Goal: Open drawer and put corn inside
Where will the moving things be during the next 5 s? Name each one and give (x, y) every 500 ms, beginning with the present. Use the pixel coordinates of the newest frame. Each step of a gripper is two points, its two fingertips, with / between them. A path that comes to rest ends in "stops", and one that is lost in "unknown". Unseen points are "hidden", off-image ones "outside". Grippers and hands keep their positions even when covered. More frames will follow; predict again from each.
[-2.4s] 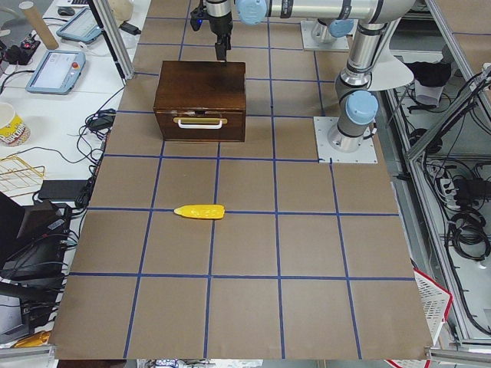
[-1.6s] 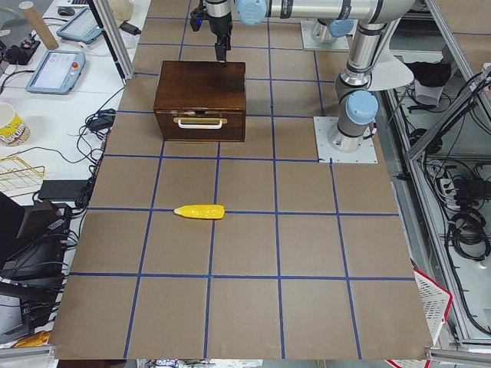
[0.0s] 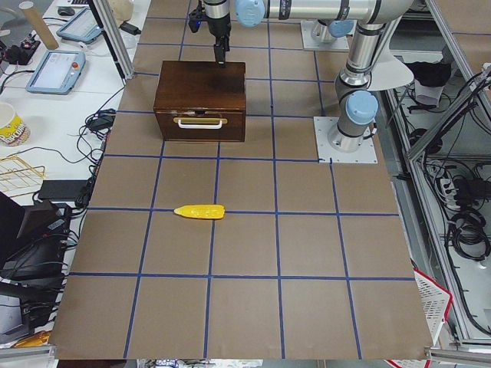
robot's left gripper: (223, 68)/(227, 52) (223, 68)/(227, 52) (223, 68)/(227, 53) (223, 68)/(227, 53) (223, 68)/(227, 53) (222, 69)/(226, 53) (219, 71)/(222, 55) (215, 83)/(217, 66) (211, 104)/(213, 84) (204, 124)/(208, 102) (193, 140)/(198, 118)

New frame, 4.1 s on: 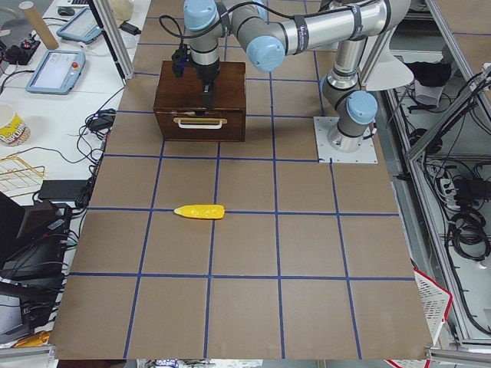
robot's left gripper: (210, 108)/(212, 88) (201, 129)/(206, 108) (193, 143)/(197, 121) (193, 144)/(195, 121) (195, 144)/(196, 122) (196, 144)/(196, 122) (199, 144)/(199, 123) (200, 146)/(200, 124) (201, 147)/(201, 126) (199, 148)/(199, 127) (200, 151)/(200, 130)

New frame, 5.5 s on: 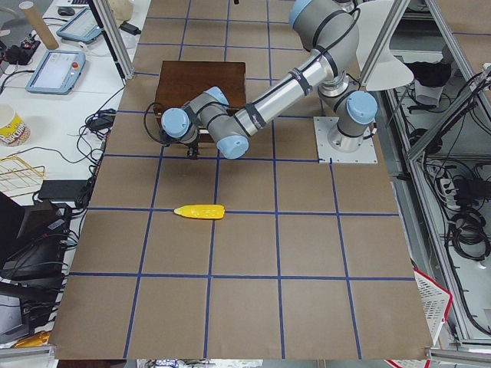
wooden drawer with white handle: (200, 123) (200, 125) (200, 127) (199, 129) (199, 131) (199, 133) (199, 136) (198, 138) stops
robot's left gripper: (197, 152)/(198, 131) (196, 153)/(197, 132) (195, 155)/(196, 134) (194, 160)/(195, 138) (194, 165)/(196, 143) (195, 168)/(196, 146) (192, 171)/(193, 148) (191, 175)/(193, 153) (188, 179)/(191, 156) (189, 184)/(191, 162) (187, 184)/(190, 162)

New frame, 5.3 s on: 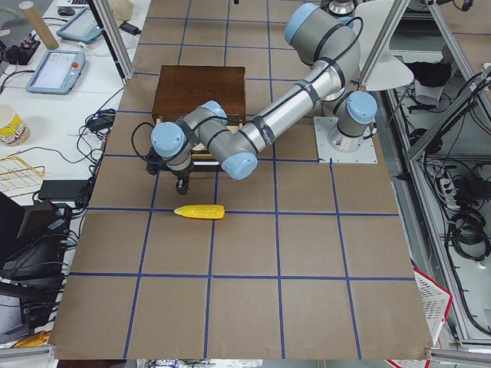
yellow corn cob: (200, 212) (200, 212) (200, 212) (200, 212) (200, 211) (192, 199) (184, 186) (176, 173) (176, 140) (182, 134) (189, 136)
robot's left gripper: (187, 189)/(190, 165) (193, 205)/(195, 182) (198, 219)/(200, 196) (201, 221)/(203, 199) (201, 218)/(202, 198) (200, 213)/(201, 204) (188, 205)/(189, 195) (177, 177)/(178, 170) (177, 143)/(178, 137) (186, 134)/(187, 129) (193, 139)/(193, 134)

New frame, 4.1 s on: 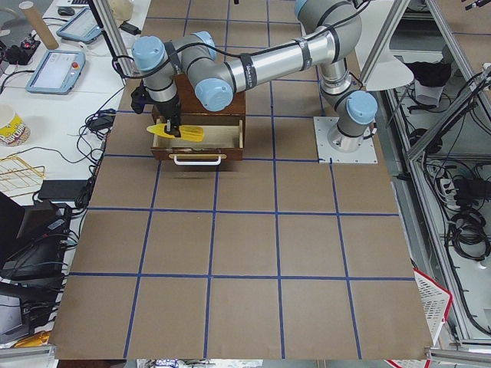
yellow corn cob: (176, 132) (184, 134) (191, 137) (191, 138) (189, 139) stops
robot's left gripper: (178, 138)/(179, 132) (188, 136)/(189, 130) (194, 140)/(194, 135) (192, 143)/(192, 137) (191, 144)/(191, 134) (191, 143)/(191, 123) (193, 131)/(194, 111) (192, 99)/(196, 82) (202, 78)/(205, 62) (219, 71)/(221, 55) (229, 70)/(230, 54)

